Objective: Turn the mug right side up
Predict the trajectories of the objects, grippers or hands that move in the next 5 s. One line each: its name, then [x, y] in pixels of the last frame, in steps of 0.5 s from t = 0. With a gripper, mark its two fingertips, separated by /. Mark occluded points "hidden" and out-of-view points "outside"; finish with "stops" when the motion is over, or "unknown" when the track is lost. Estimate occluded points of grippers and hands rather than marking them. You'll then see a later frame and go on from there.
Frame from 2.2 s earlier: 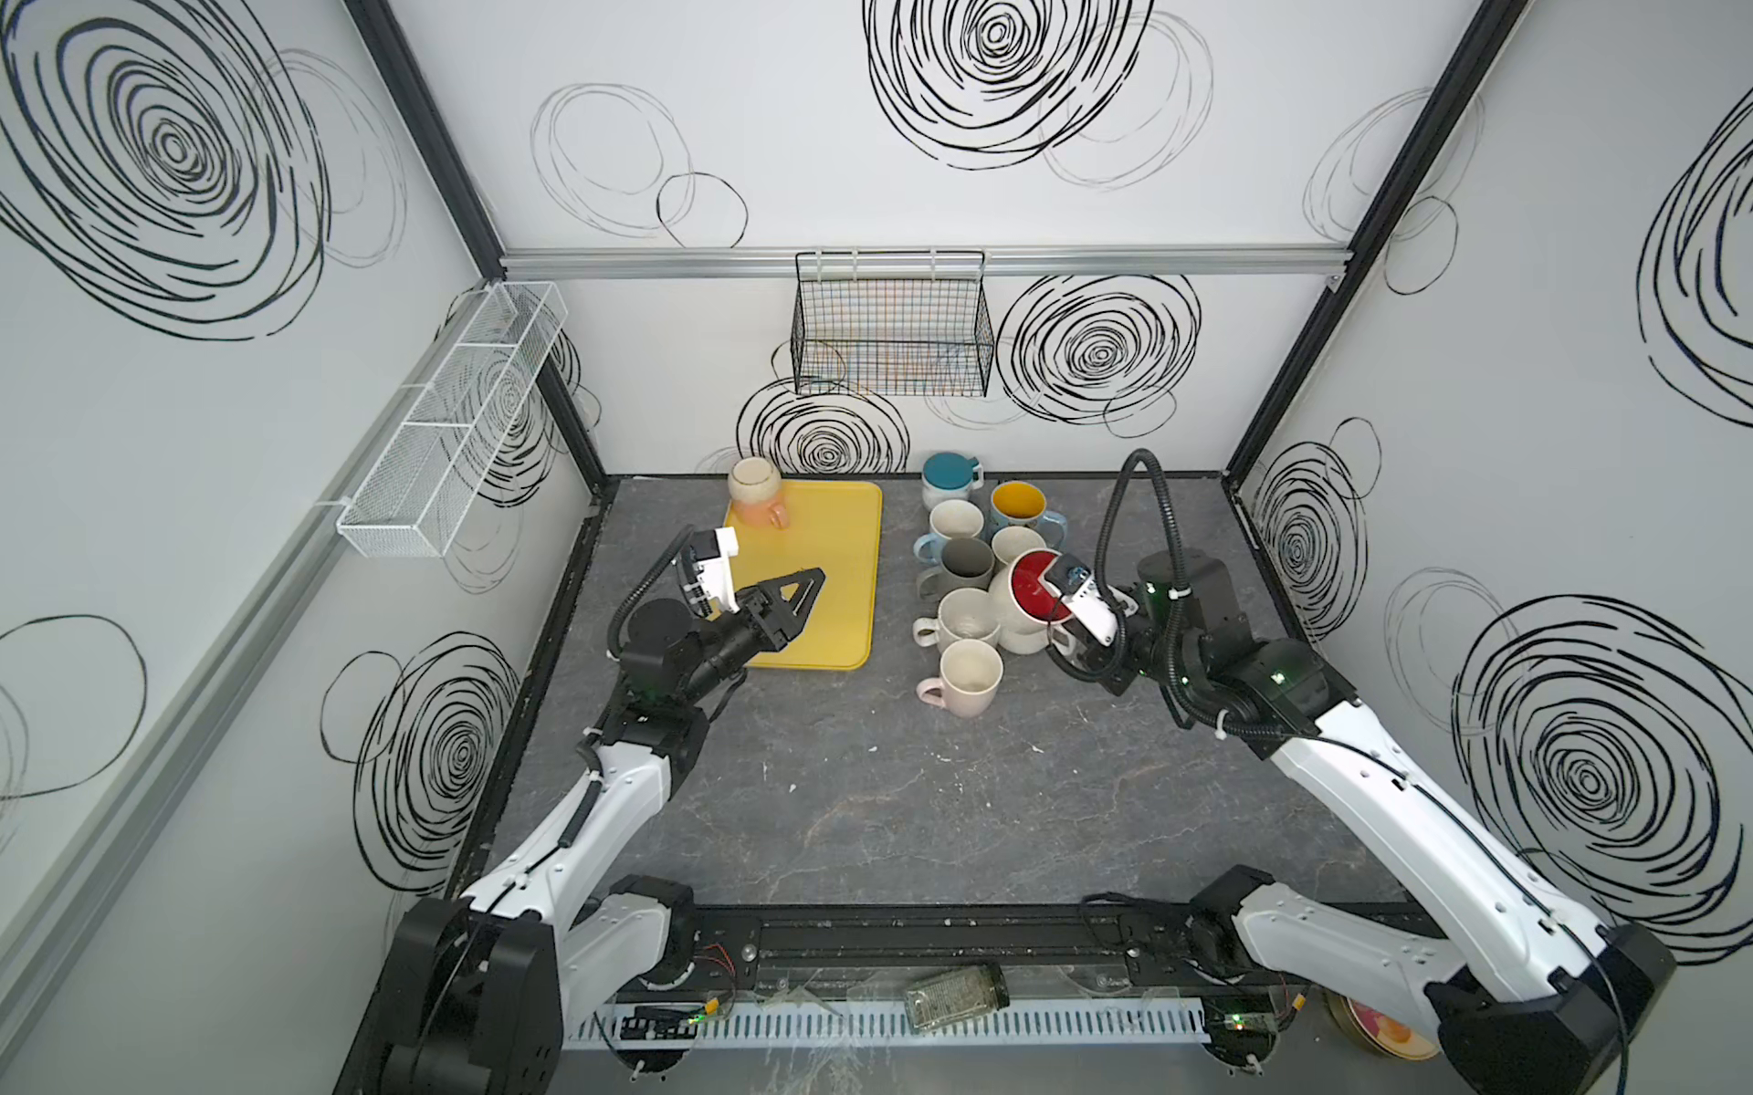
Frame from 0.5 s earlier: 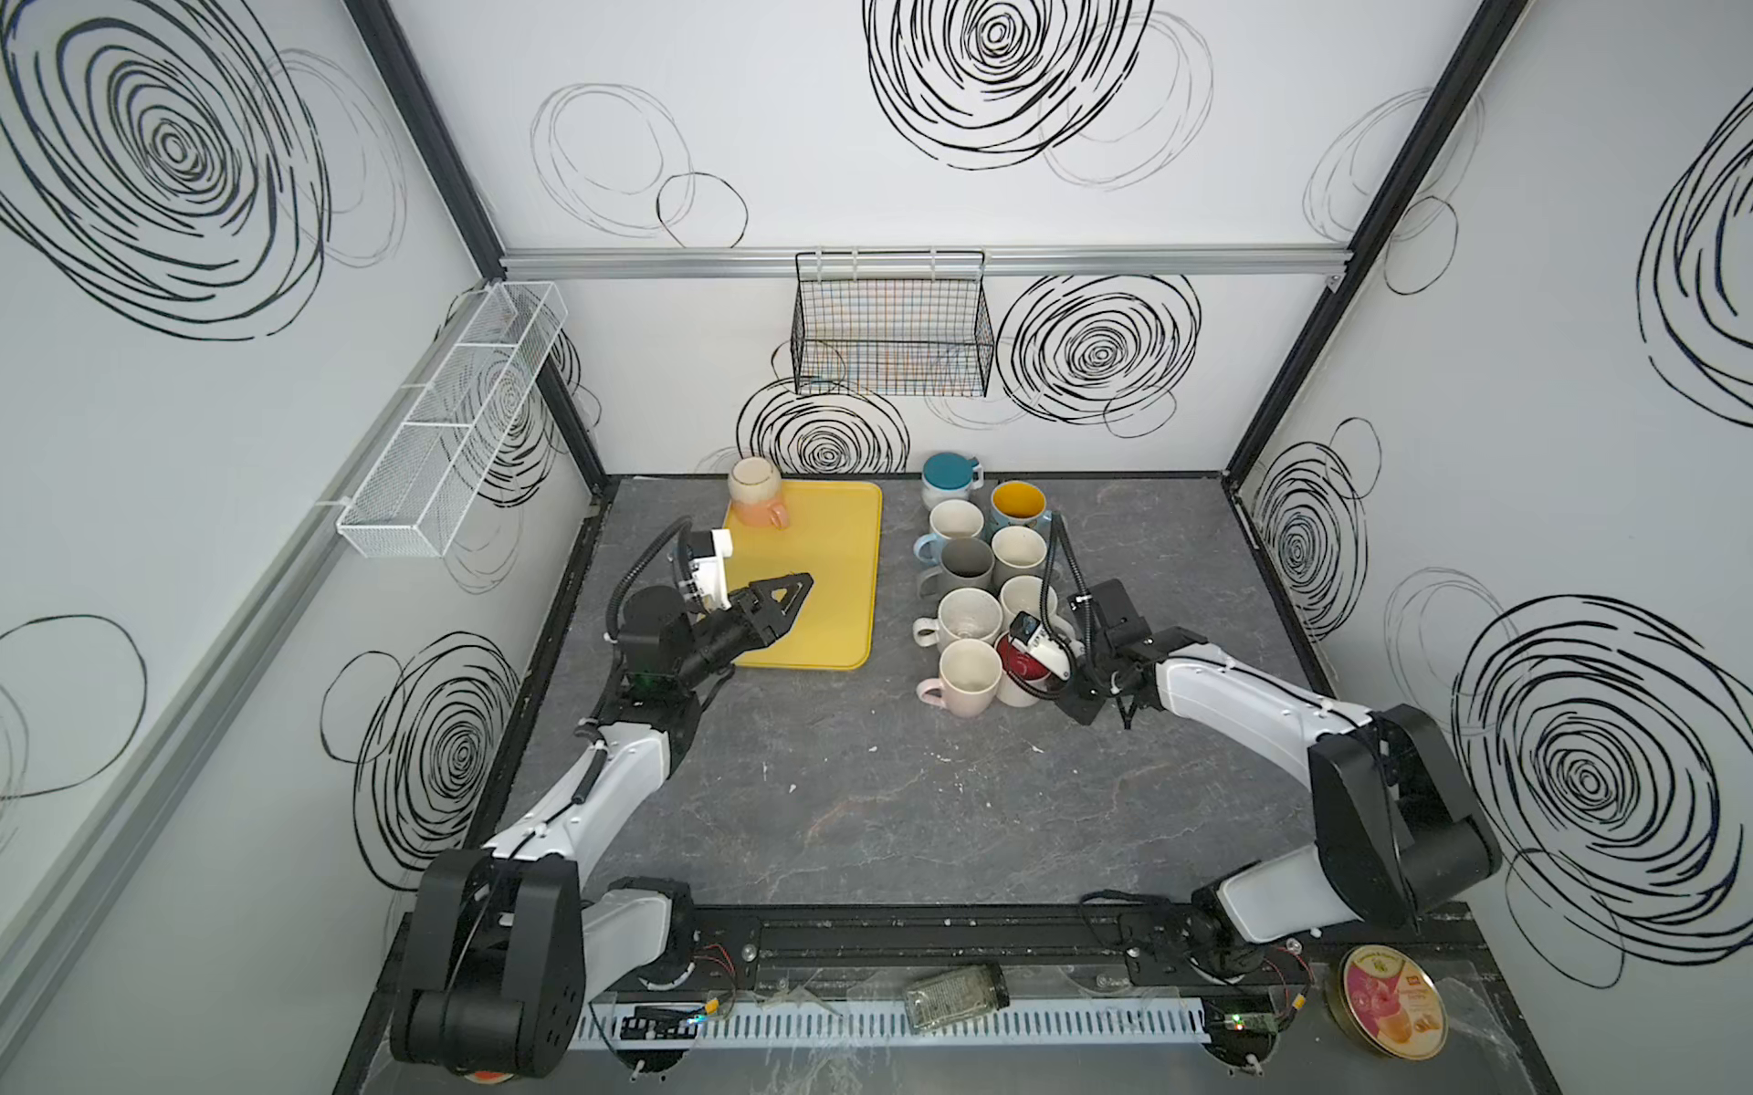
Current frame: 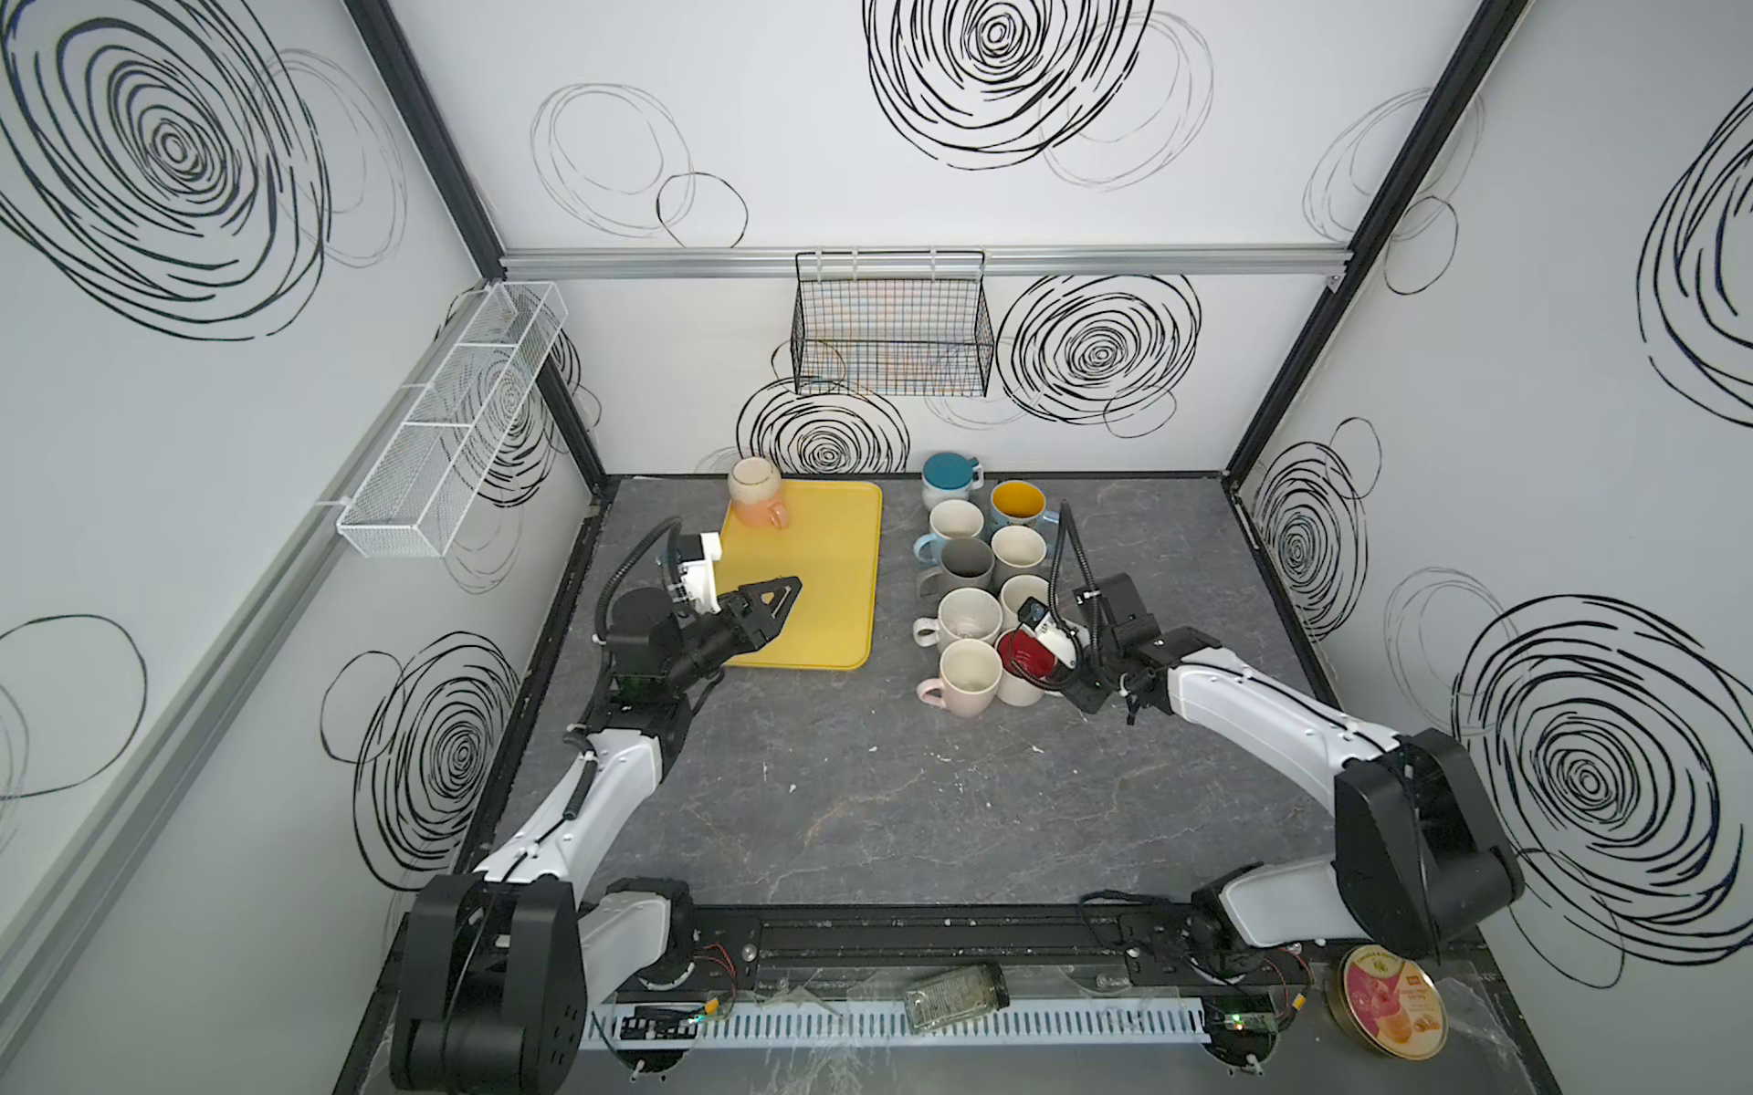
peach and cream mug: [756, 493] [756, 493] [756, 493] [756, 493] [756, 493] [754, 493] [753, 493] hidden [756, 591] [751, 589] hidden
robot's left gripper: [783, 587]/[798, 582] [733, 555]/[757, 545] [735, 550]/[768, 538] [757, 534]/[791, 521] [758, 525]/[787, 512] [771, 511]/[792, 501] [775, 518]/[783, 515] [778, 576]/[786, 573] [757, 639]/[776, 631] [742, 631]/[768, 621] [750, 626]/[760, 623]
robot's right gripper: [1054, 680]/[1074, 651] [1012, 624]/[1043, 585] [889, 563]/[924, 535] [837, 564]/[862, 548] [820, 581]/[842, 566] [824, 580]/[845, 566] [832, 587]/[851, 574] [834, 585]/[854, 573] [814, 611]/[835, 598] [811, 623]/[832, 611] [813, 628]/[833, 616]

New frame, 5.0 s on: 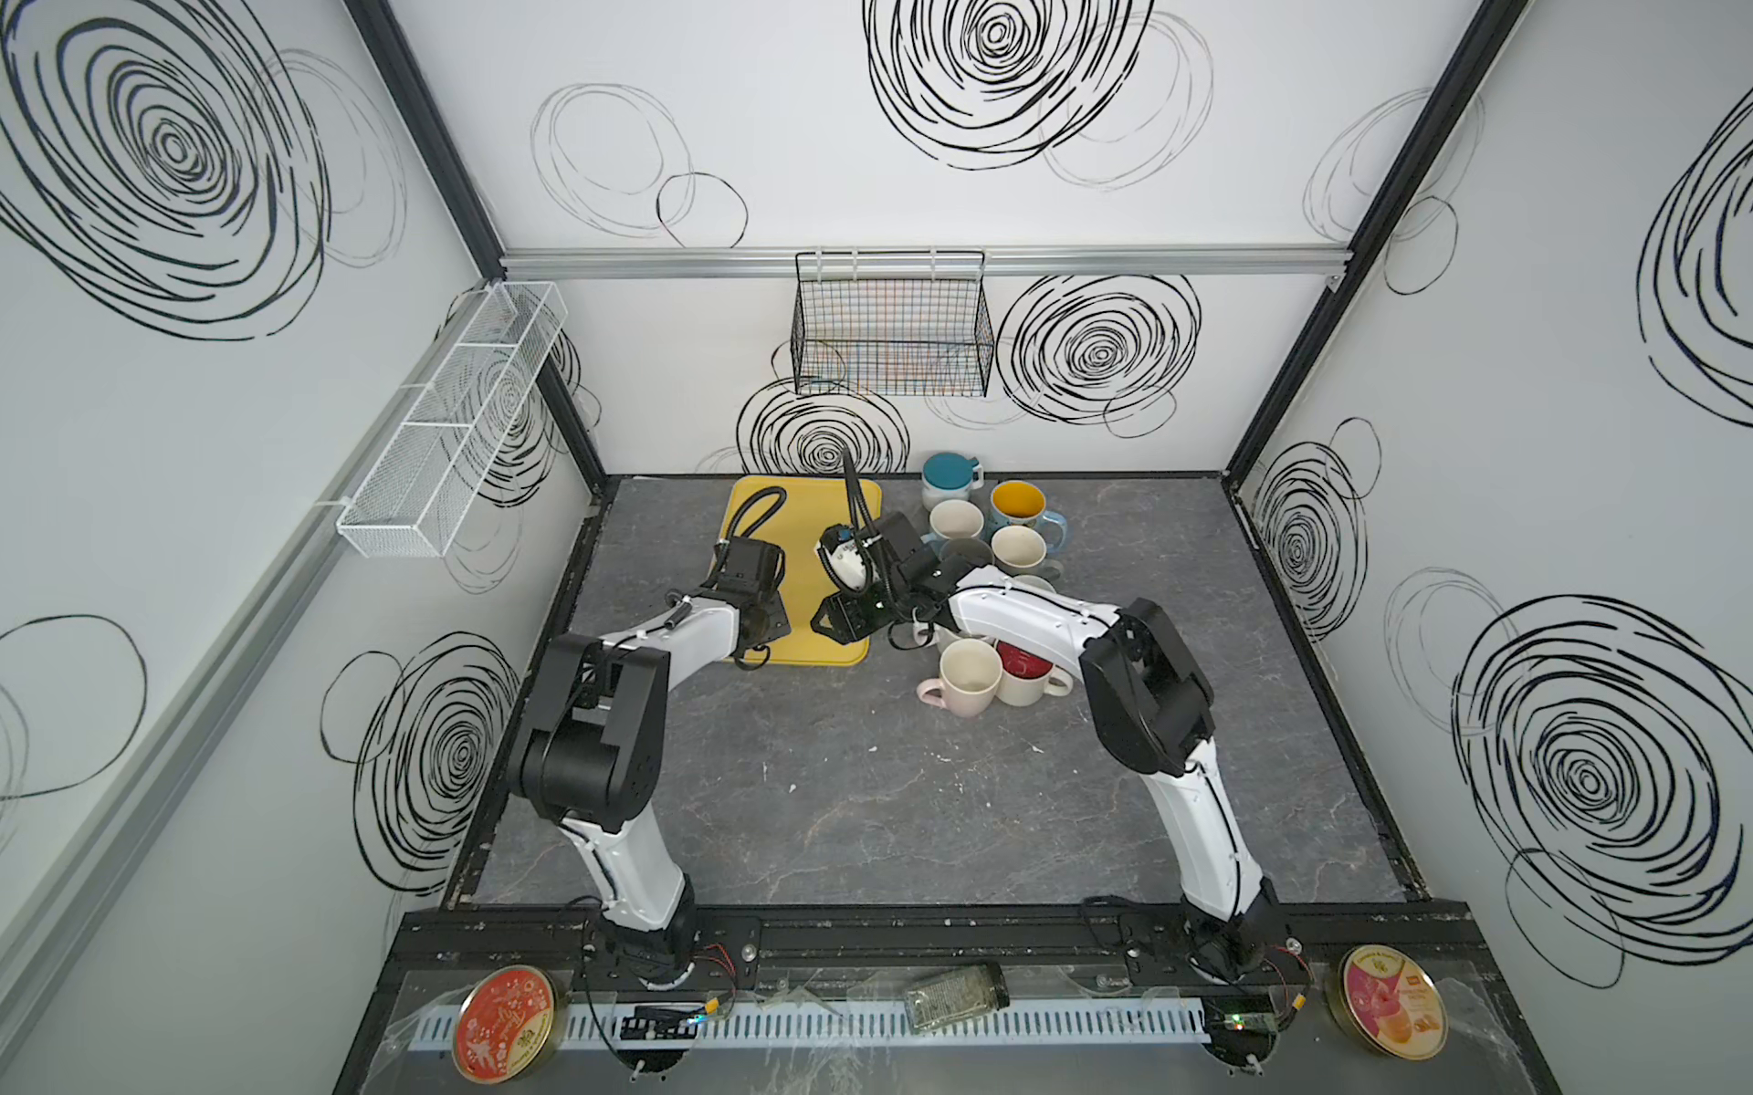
peach and cream mug: hidden hidden [770, 556] [737, 517] [733, 486] [756, 475] [763, 478] stops
robot's left gripper: [750, 626]/[760, 623] [764, 618]/[774, 614] [769, 595]/[779, 591] [747, 562]/[753, 557] [754, 524]/[756, 521] [784, 524]/[784, 522] [786, 520]/[787, 517] [786, 529]/[788, 527] [791, 534]/[794, 531] stops
robot's right gripper: [813, 628]/[833, 616] [835, 596]/[855, 586] [843, 573]/[865, 563] [827, 550]/[844, 539] [802, 550]/[810, 543] [783, 534]/[788, 532] [790, 523]/[791, 524] [798, 525]/[800, 528] [795, 536]/[797, 538] [796, 530]/[796, 531] [806, 527]/[806, 527]

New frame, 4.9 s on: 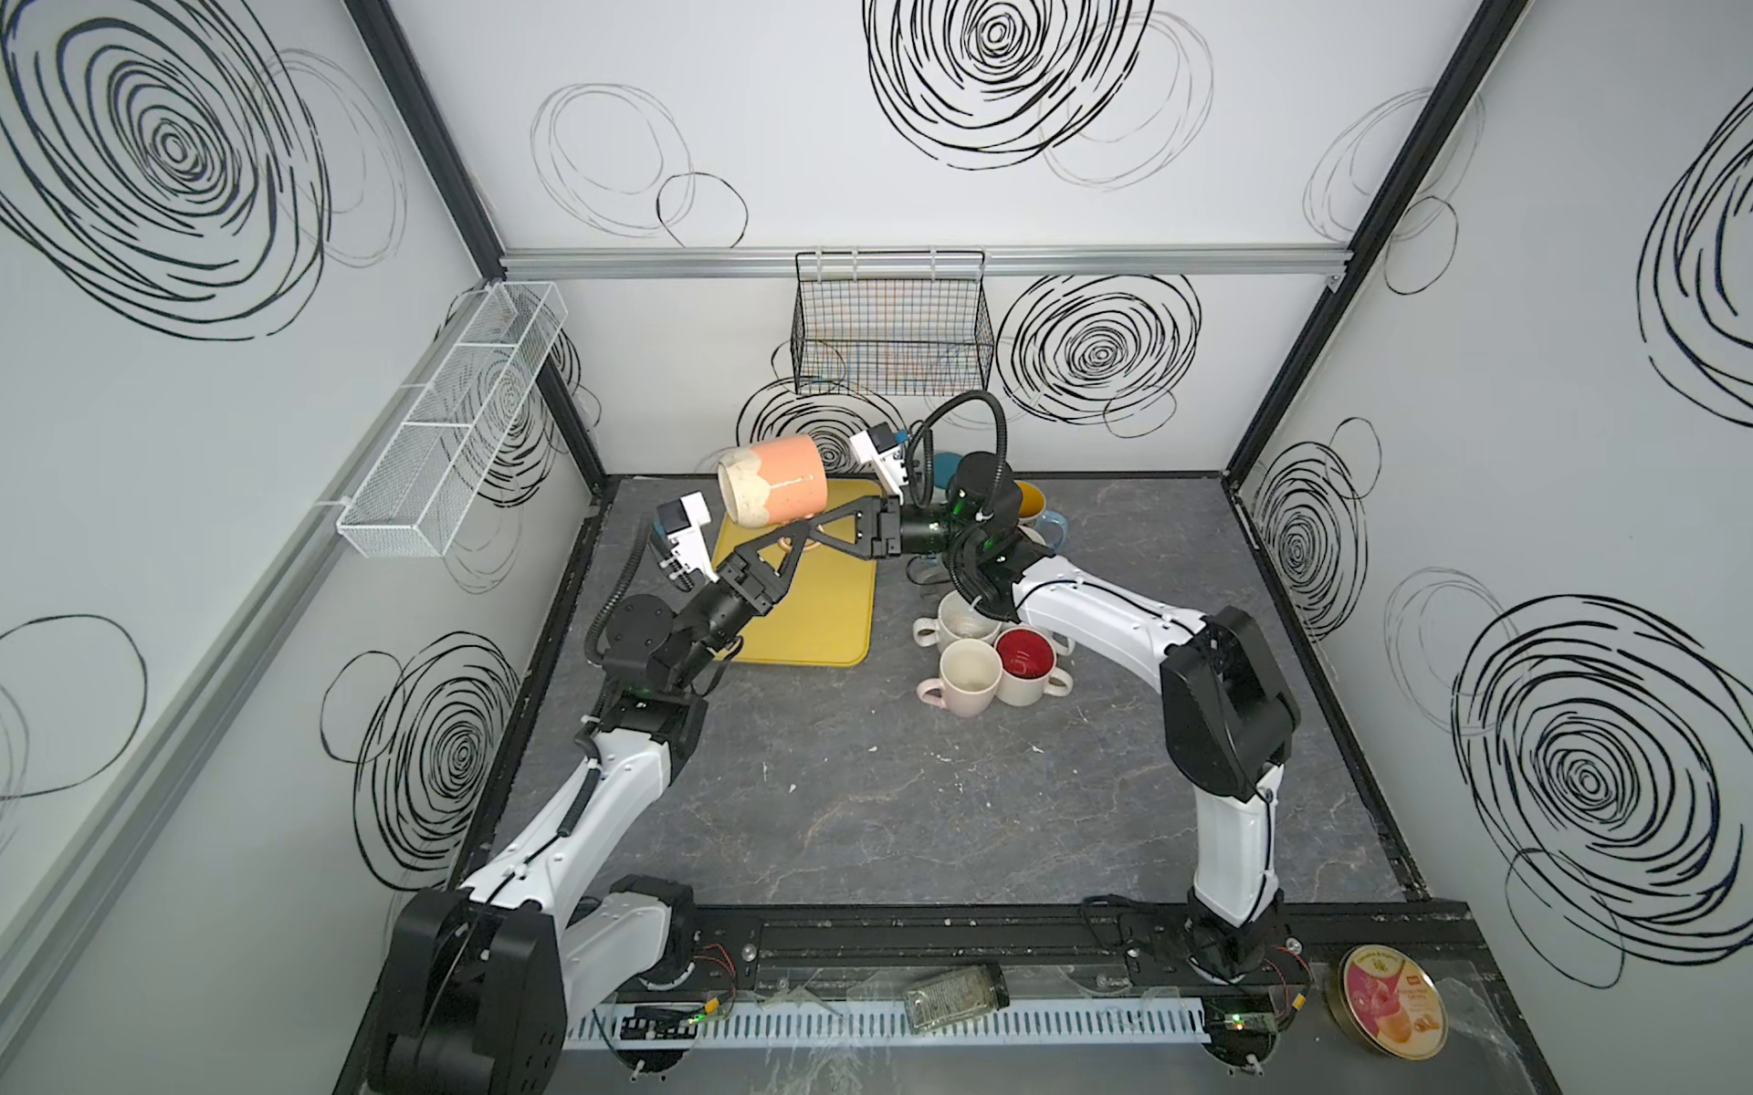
peach and cream mug: [772, 482] [781, 479] [783, 479] [792, 465] [844, 446] [987, 445] [1095, 505] [1115, 564] [1096, 597] [1085, 608] [1087, 608]
robot's left gripper: [798, 529]/[805, 525] [798, 528]/[808, 524] [798, 529]/[809, 525] [799, 529]/[811, 528] [800, 531]/[812, 530] [802, 540]/[819, 537] [821, 567]/[853, 563] [827, 578]/[860, 576] [820, 584]/[852, 583] [793, 587]/[826, 585] [770, 577]/[805, 574]
robot's right gripper: [805, 528]/[805, 528] [811, 524]/[811, 523] [814, 524]/[814, 522] [822, 511]/[823, 508] [855, 491]/[856, 488] [995, 473]/[1001, 471] [1113, 551]/[1122, 552] [1132, 594]/[1143, 591] [1117, 625]/[1125, 620] [1102, 636]/[1118, 623] [1098, 620]/[1126, 598]

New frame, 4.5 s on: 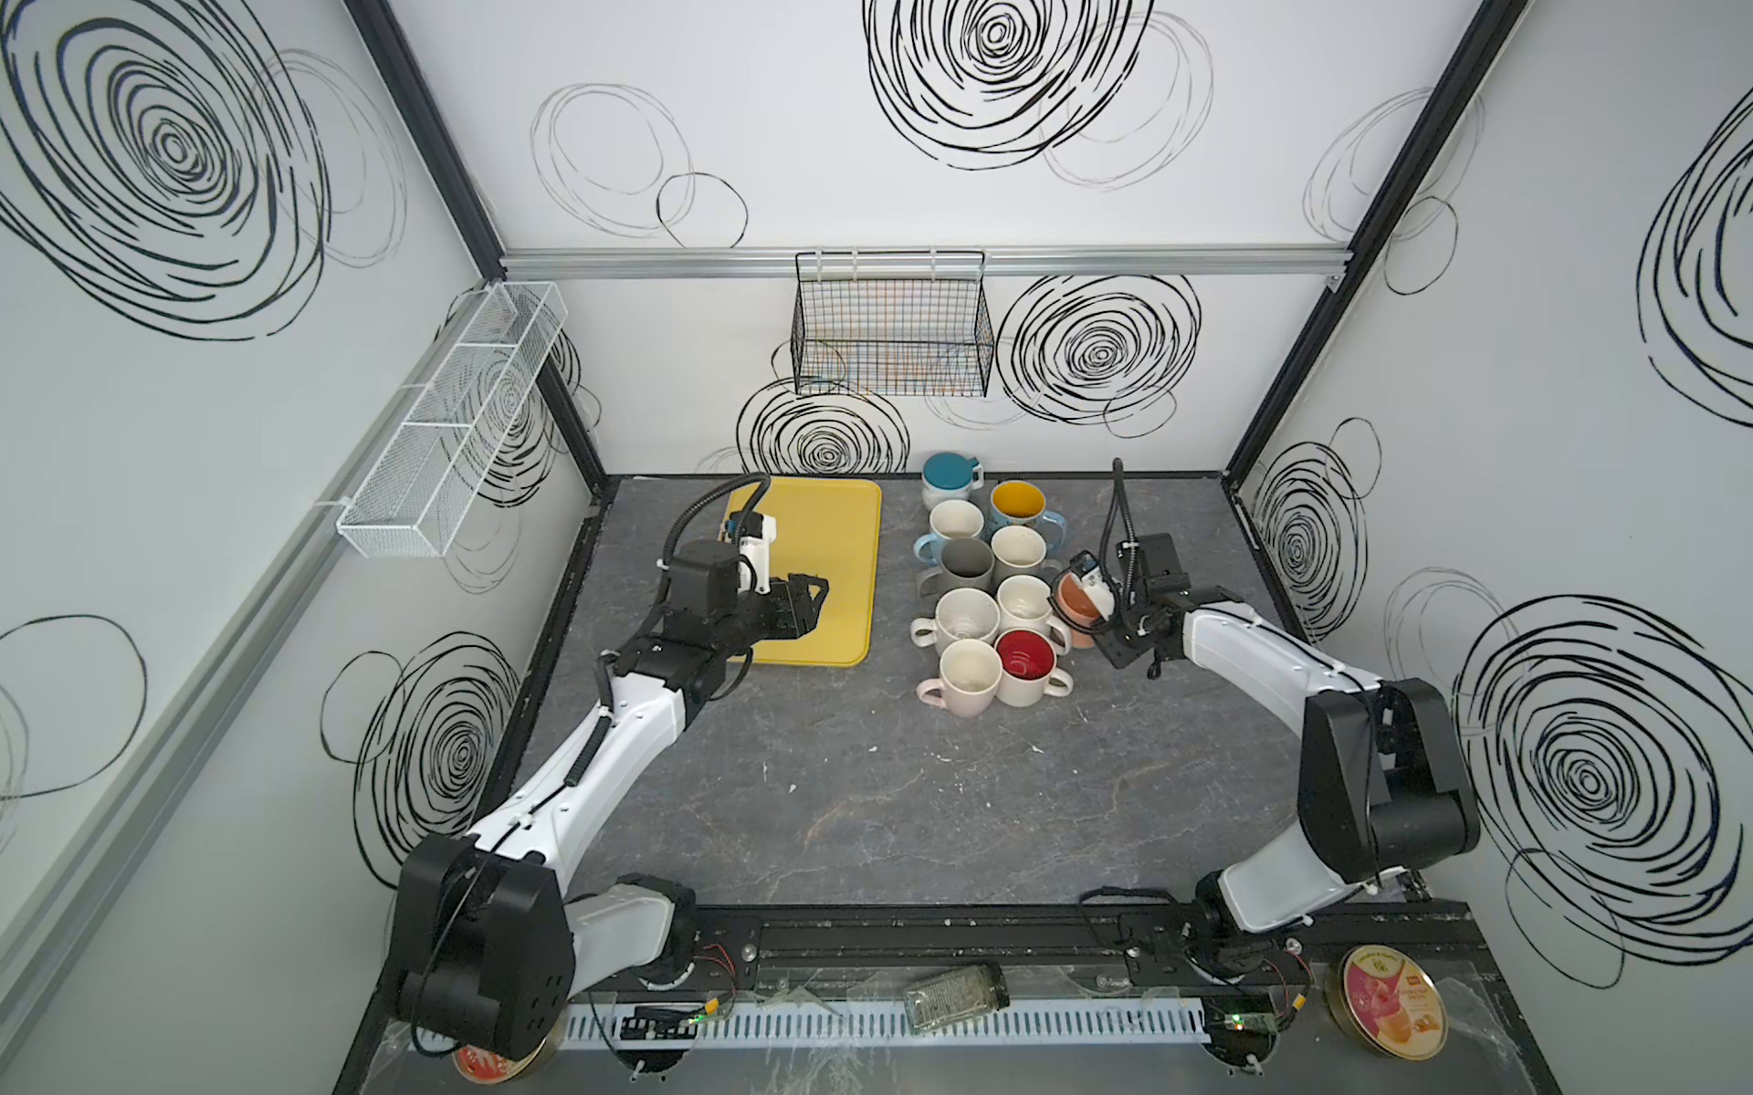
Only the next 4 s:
robot's left gripper: [793, 587]/[826, 585] [770, 577]/[805, 574] [668, 488]/[740, 481] [640, 575]/[715, 567] [640, 634]/[711, 620] [653, 644]/[720, 630] [651, 630]/[719, 617] stops
robot's right gripper: [1102, 636]/[1118, 623] [1098, 620]/[1126, 598] [1136, 537]/[1212, 510] [1210, 583]/[1291, 598] [1187, 623]/[1257, 643] [1179, 625]/[1246, 645] [1155, 620]/[1220, 634] stops

